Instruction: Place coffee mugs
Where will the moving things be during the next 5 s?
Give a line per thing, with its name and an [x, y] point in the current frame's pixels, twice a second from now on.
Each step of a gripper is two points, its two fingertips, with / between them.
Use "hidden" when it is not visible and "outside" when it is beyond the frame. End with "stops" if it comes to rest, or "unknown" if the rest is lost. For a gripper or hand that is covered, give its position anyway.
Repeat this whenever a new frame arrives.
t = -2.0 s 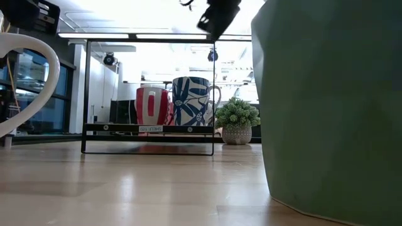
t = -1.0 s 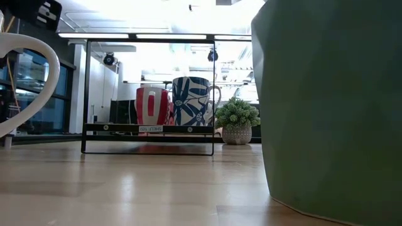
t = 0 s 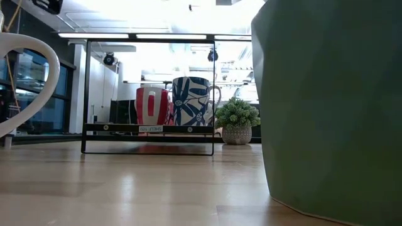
yellow mug with white handle: [6, 88] [6, 88] [6, 88] [6, 88] [5, 88] [8, 87] [7, 86] [3, 80] [25, 72] [65, 75] [99, 85]
robot's left gripper: outside outside [1, 43]/outside outside outside [9, 91]/outside [0, 88]/outside outside [29, 61]/[28, 61] [68, 63]/[68, 63] [101, 72]/[101, 72]
robot's right gripper: [325, 54]/[325, 54] [314, 70]/[314, 70] [317, 82]/[317, 82] [318, 83]/[318, 83] [318, 83]/[318, 83] [319, 86]/[319, 86] [317, 96]/[317, 96] stops

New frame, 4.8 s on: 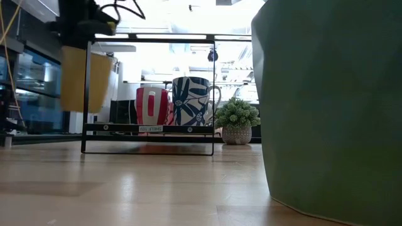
yellow mug with white handle: [87, 80] [119, 92] [138, 90] [138, 87] [141, 93] stops
robot's left gripper: [81, 69]/[81, 69] [109, 84]/[110, 84] [129, 82]/[129, 82] [127, 82]/[127, 82] [130, 86]/[131, 86] [131, 86]/[133, 86] [130, 86]/[135, 86] [126, 62]/[131, 62] [98, 47]/[100, 46] [42, 51]/[40, 49] [19, 88]/[10, 81]
robot's right gripper: [317, 96]/[317, 96] [319, 97]/[319, 97] [321, 101]/[321, 101] [321, 102]/[321, 102] [326, 102]/[326, 102] [327, 102]/[327, 102] [329, 105]/[329, 105] [330, 109]/[330, 109] [329, 110]/[329, 110] [331, 110]/[331, 110] [323, 103]/[323, 103]

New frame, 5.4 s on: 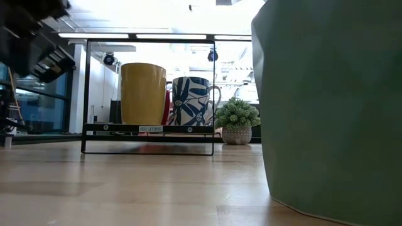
green faceted mug: [342, 107] [342, 107] [342, 107] [342, 107] [342, 107] [342, 107] [348, 92] [353, 105] [325, 82] [298, 79] [273, 81]
robot's left gripper: [28, 78]/[6, 67] outside outside [6, 74]/outside [13, 74]/outside [19, 75]/outside [19, 75]/outside [19, 75]/outside [20, 75]/outside [25, 81]/outside [25, 91]/outside
robot's right gripper: [313, 75]/[313, 75] [317, 34]/[317, 34] [332, 42]/[326, 49] [299, 49]/[288, 61] [331, 60]/[312, 75] [304, 75]/[287, 88] [300, 135]/[282, 140] [275, 133]/[269, 134] [270, 111]/[270, 111] [246, 89]/[246, 89] [232, 88]/[232, 88]

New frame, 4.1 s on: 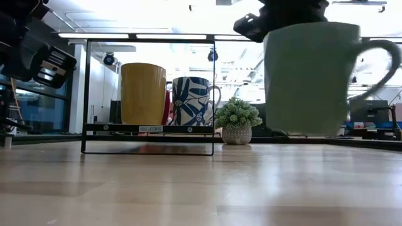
green faceted mug: [319, 78] [293, 80] [268, 82] [242, 83] [226, 90] [214, 86] [209, 85] [205, 86] [200, 86] [201, 90] [199, 91]
robot's left gripper: [23, 76]/outside [23, 89]/outside [29, 91]/[4, 84] [36, 91]/[13, 85] [38, 92]/[15, 86] [38, 93]/[15, 86] [38, 94]/[16, 88] [37, 97]/[15, 92] stops
robot's right gripper: [267, 97]/[267, 97] [245, 92]/[245, 92] [231, 88]/[231, 88] [222, 90]/[222, 90] [207, 96]/[207, 96] [198, 88]/[198, 88] [191, 93]/[191, 93] [187, 89]/[187, 89] [186, 86]/[185, 85] [184, 96]/[182, 96] [182, 97]/[180, 96]

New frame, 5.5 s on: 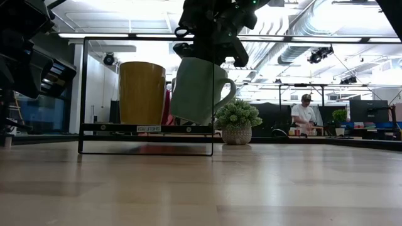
green faceted mug: [199, 91] [199, 90] [196, 91] [193, 91] [194, 91] [194, 92] [191, 92] [189, 93] [187, 95] stops
robot's right gripper: [182, 97]/[181, 97] [181, 97]/[180, 96] [180, 90]/[178, 89] [179, 93]/[178, 93] [179, 96]/[178, 95] [178, 95]/[176, 94] [179, 93]/[177, 92] [182, 94]/[174, 91] [177, 93]/[170, 89] [177, 75]/[170, 71] [164, 61]/[158, 58]

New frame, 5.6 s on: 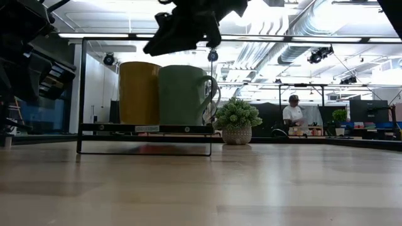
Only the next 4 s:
robot's left gripper: [35, 103]/[12, 98] [33, 105]/[11, 100] [38, 96]/[15, 91] [67, 72]/[49, 66] [49, 96]/[29, 89] outside outside [22, 54]/[0, 45] [37, 48]/[19, 39]
robot's right gripper: [150, 67]/[145, 65] [146, 73]/[142, 70] [148, 58]/[144, 56] [148, 57]/[144, 55] [150, 59]/[146, 57] [187, 50]/[182, 50] [264, 20]/[253, 27] [342, 36]/[327, 45] outside/[400, 24]

